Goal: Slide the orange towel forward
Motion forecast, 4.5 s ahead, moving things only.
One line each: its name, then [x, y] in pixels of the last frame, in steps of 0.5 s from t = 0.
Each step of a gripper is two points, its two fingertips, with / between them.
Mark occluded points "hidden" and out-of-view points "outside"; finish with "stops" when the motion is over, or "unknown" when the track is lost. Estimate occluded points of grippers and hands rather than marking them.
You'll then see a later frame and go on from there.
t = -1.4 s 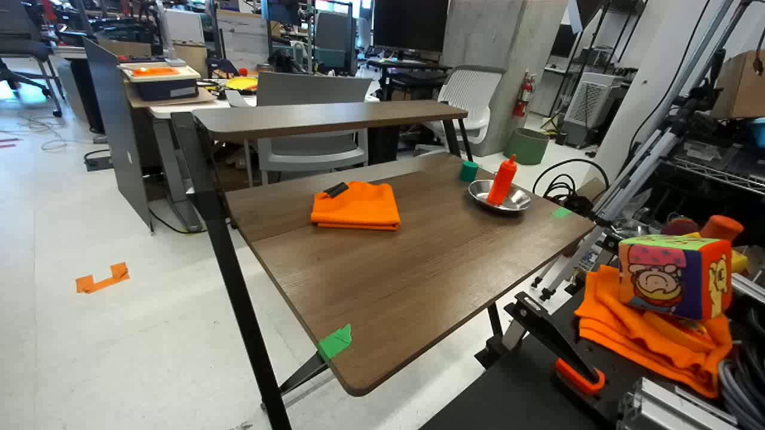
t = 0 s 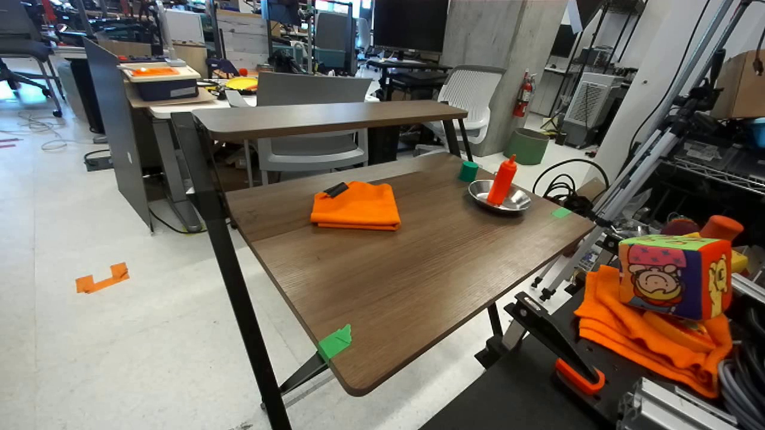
orange towel: [356, 207] [356, 207] [356, 207] [356, 207] [356, 207] [356, 207] [359, 211] [373, 223] [397, 237] [422, 251]
gripper: outside outside [466, 66]/[415, 67] [428, 124]/[383, 130] [404, 161]/[362, 170] [388, 184]/[348, 195] [388, 207]/[350, 220] [404, 234]/[368, 250] [438, 246]/[410, 273] [455, 244]/[429, 277]

